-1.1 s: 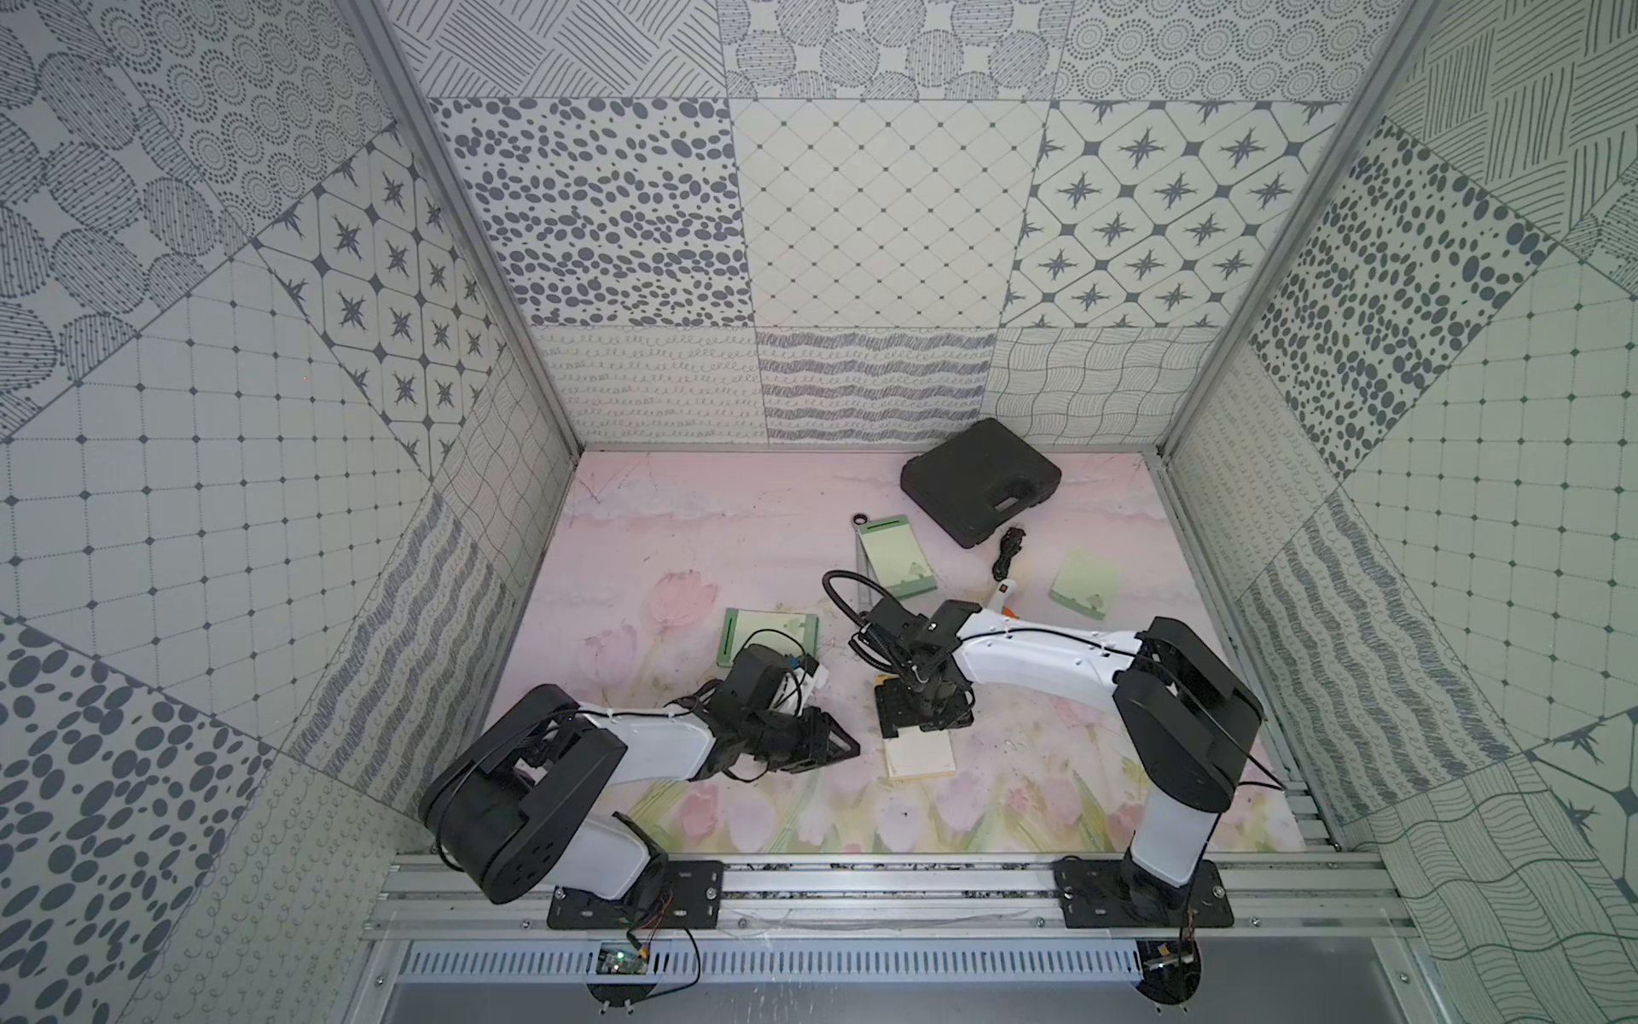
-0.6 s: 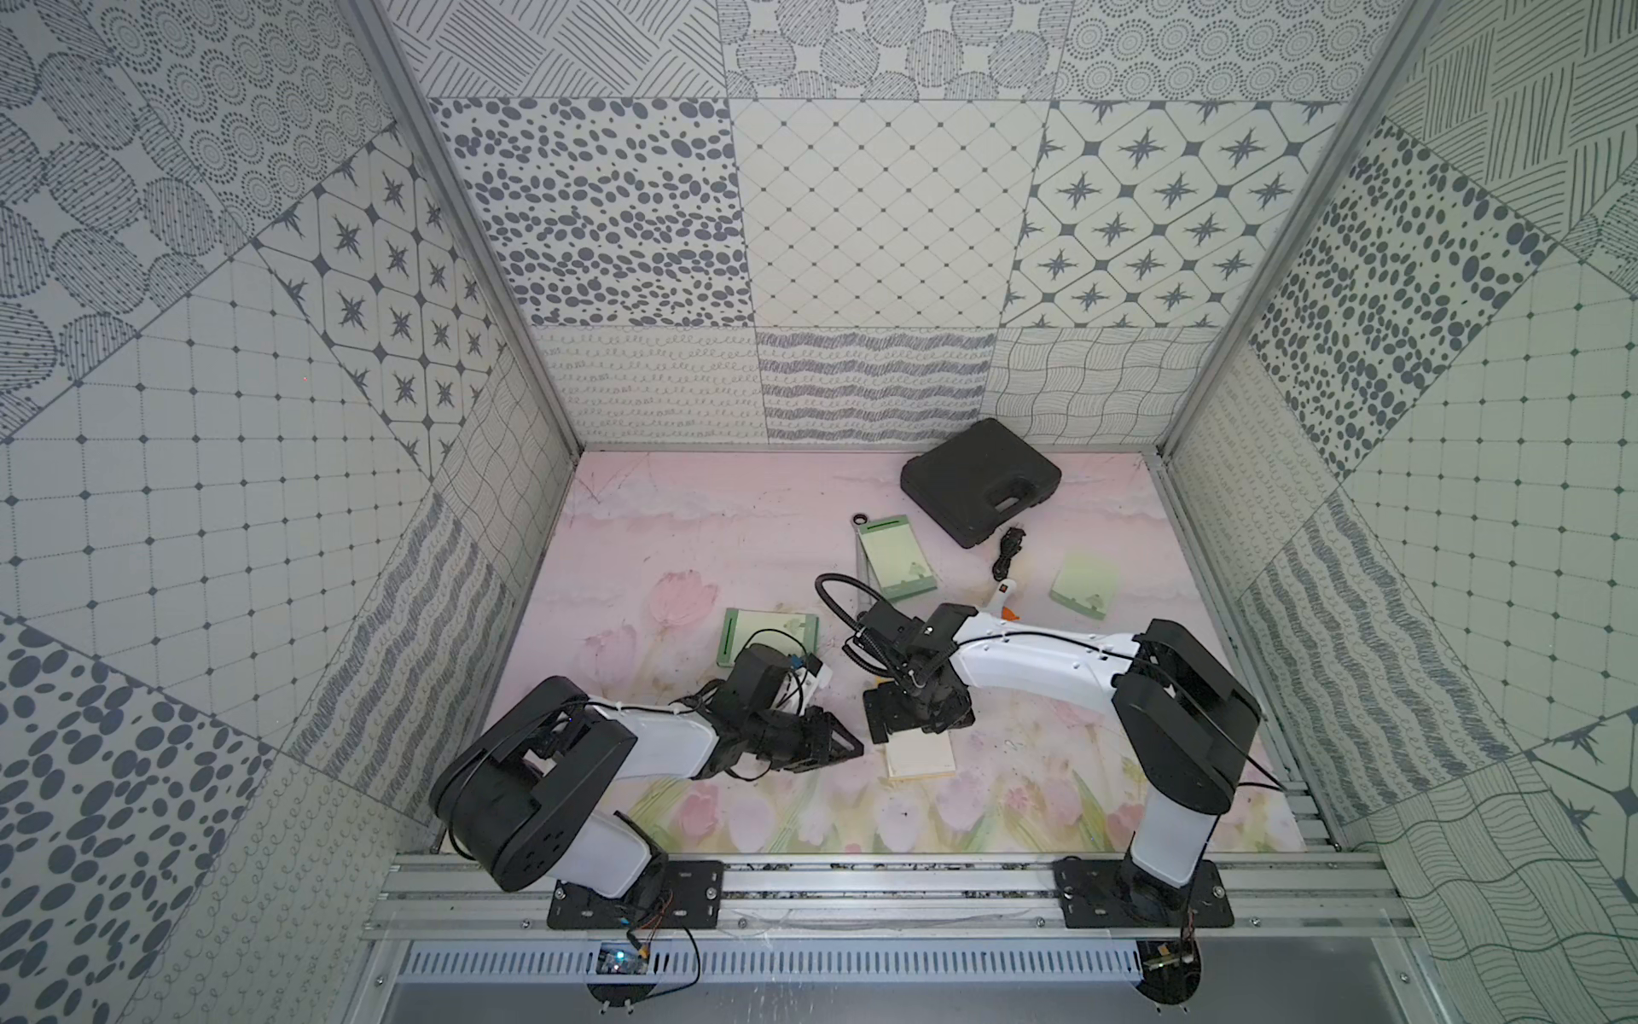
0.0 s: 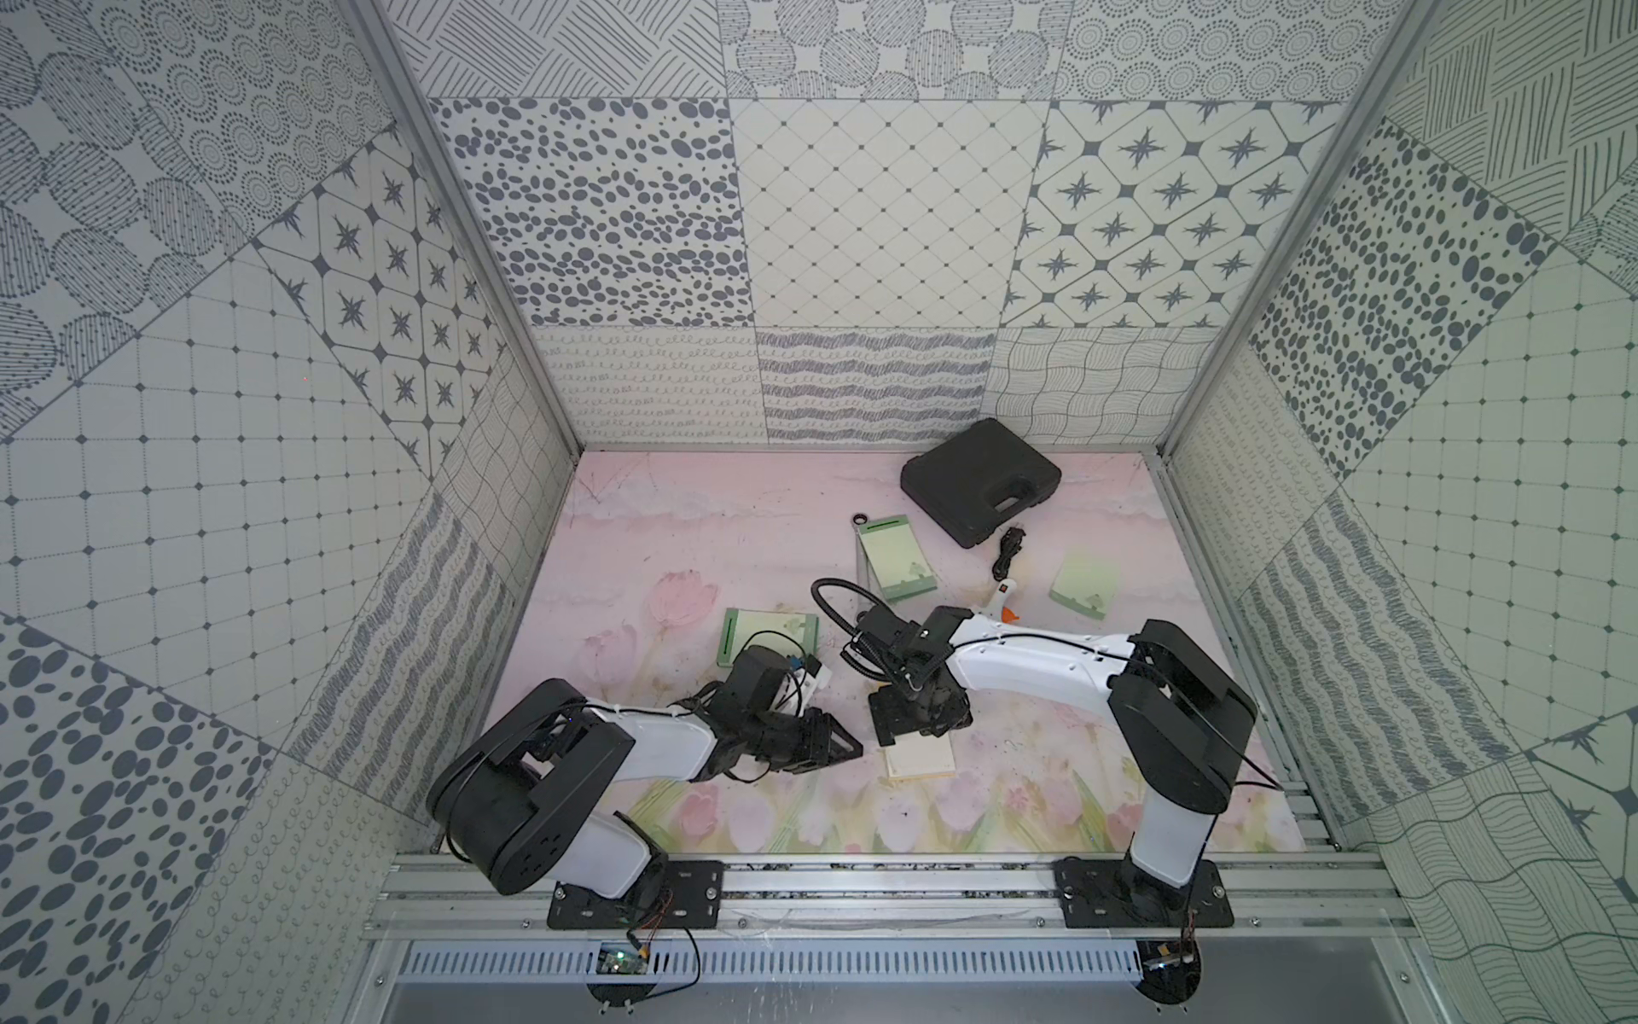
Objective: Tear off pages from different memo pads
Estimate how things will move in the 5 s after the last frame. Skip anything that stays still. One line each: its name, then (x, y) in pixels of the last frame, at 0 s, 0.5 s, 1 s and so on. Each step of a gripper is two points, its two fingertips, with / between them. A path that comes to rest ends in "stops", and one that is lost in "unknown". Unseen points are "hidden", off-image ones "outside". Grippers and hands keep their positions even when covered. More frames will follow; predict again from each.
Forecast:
robot's left gripper: (846, 756)/(860, 752) (861, 760)/(875, 756) (878, 762)/(886, 760) (884, 764)/(893, 761) (893, 762)/(904, 759) (901, 757)/(911, 754) (908, 749)/(918, 745) (907, 742)/(916, 738) (901, 738)/(913, 732) (890, 735)/(909, 729) (890, 723)/(902, 718)
robot's right gripper: (885, 739)/(937, 728) (886, 738)/(937, 728) (886, 737)/(937, 728) (885, 733)/(937, 728) (886, 726)/(936, 726) (905, 723)/(949, 711) (921, 752)/(960, 720) (928, 742)/(955, 713) (937, 711)/(938, 709) (916, 685)/(918, 683) (914, 694)/(916, 693)

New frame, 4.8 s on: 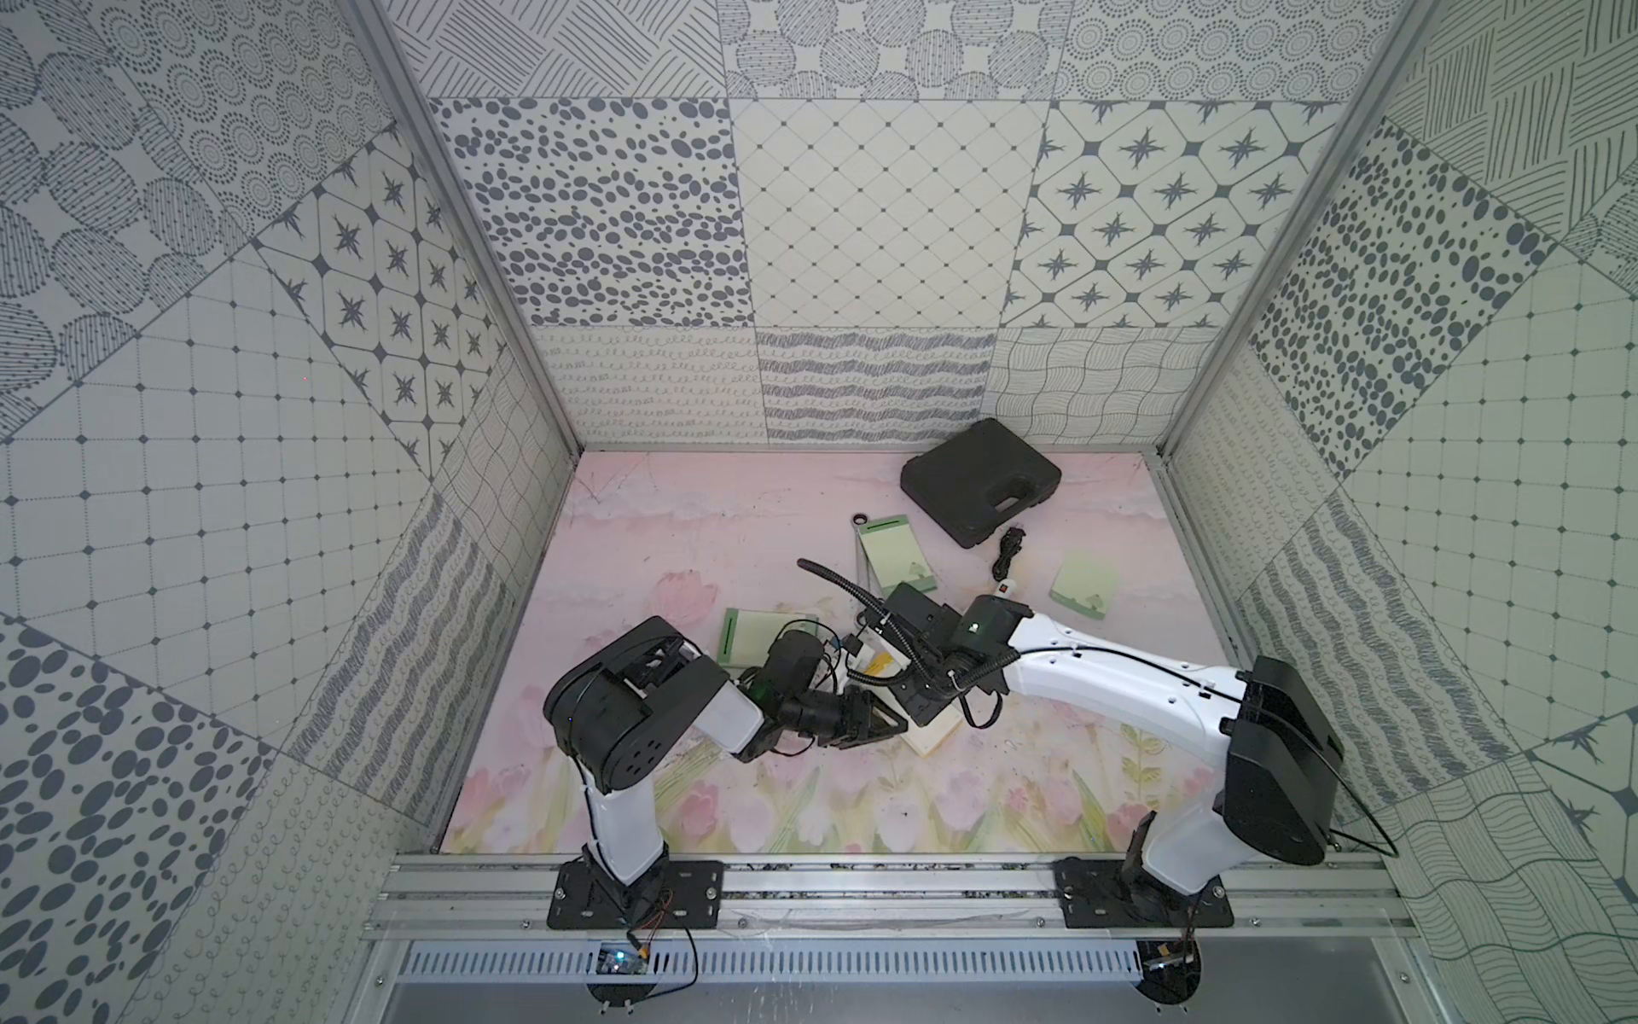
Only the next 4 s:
robot's left gripper: (891, 733)/(904, 728) (889, 712)/(897, 709) (894, 701)/(898, 699) (890, 706)/(894, 705) (882, 717)/(887, 716) (864, 691)/(897, 685) (743, 607)/(802, 596) (646, 634)/(709, 622) (639, 622)/(700, 612)
robot's right gripper: (916, 690)/(917, 689) (912, 694)/(914, 693) (930, 679)/(931, 678) (949, 647)/(950, 647) (949, 647)/(951, 646) (944, 627)/(995, 627) (1057, 581)/(1113, 597) (1051, 589)/(1108, 594) (1047, 580)/(1106, 584)

